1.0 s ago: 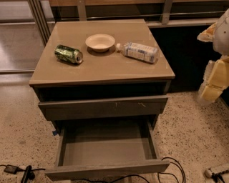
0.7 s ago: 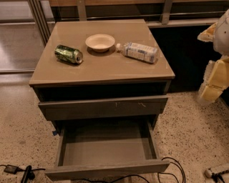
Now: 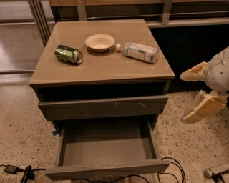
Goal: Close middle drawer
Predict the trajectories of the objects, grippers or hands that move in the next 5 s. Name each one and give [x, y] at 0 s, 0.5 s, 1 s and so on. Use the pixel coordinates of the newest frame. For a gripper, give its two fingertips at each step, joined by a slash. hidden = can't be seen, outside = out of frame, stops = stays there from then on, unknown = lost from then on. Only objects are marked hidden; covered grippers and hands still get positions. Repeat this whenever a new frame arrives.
robot gripper with yellow fingers: [180, 77]/[183, 121] [164, 107]/[165, 125] [153, 125]/[154, 128] [149, 132]/[150, 135] [146, 139]/[146, 143] [143, 147]/[143, 150] [145, 157]/[145, 160] [143, 162]/[143, 165] [141, 163]/[141, 166] [137, 168]/[137, 171] [133, 173]/[133, 175]

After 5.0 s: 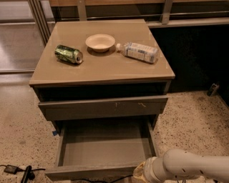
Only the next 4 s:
gray wooden drawer: [107, 149] [107, 149] [107, 149] [107, 148] [106, 145] [106, 137] [106, 132] [105, 128] [105, 124]
robot gripper with yellow fingers: [133, 173]/[133, 175] [131, 175]/[131, 178] [131, 175]/[131, 178] [131, 172]/[132, 179] [132, 163]/[132, 182] [123, 153]/[123, 162] [120, 147]/[120, 151] [121, 142]/[120, 145] [121, 137]/[121, 139]

